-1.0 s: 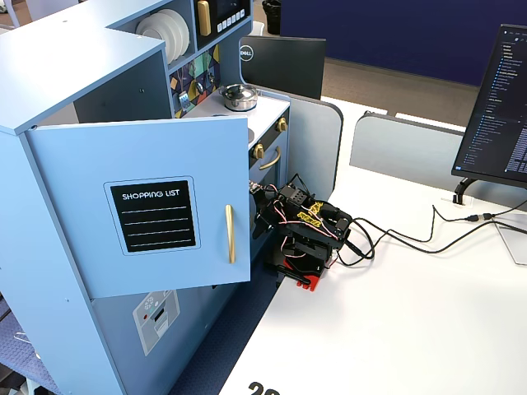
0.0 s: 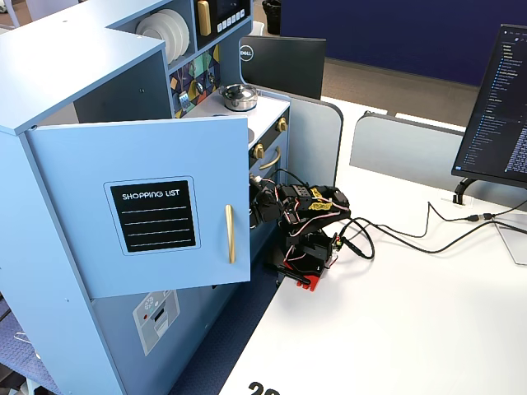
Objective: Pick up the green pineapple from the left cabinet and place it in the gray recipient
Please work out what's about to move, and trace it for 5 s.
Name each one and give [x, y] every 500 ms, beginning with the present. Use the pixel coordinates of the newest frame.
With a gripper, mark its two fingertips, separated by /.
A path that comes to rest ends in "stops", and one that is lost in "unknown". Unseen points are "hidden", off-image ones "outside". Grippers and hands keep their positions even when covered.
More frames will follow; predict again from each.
green toy pineapple: hidden hidden hidden hidden hidden hidden hidden hidden hidden [217, 115] [191, 123]
black robot gripper: [231, 230]/[234, 233] [217, 214]/[220, 222] [203, 205]/[207, 219] [193, 205]/[197, 222] [185, 208]/[189, 222] [180, 210]/[183, 220] [188, 201]/[190, 211] [211, 182]/[211, 191] [229, 139]/[223, 147] [220, 116]/[212, 121] [195, 123]/[187, 129]

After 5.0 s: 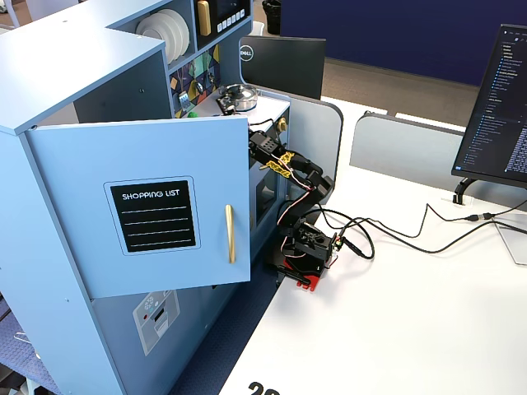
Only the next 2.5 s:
black robot gripper: [195, 123]/[187, 129] [190, 123]/[178, 137] [201, 123]/[189, 133] [243, 174]/[240, 179] [253, 226]/[254, 227] [254, 239]/[256, 240]

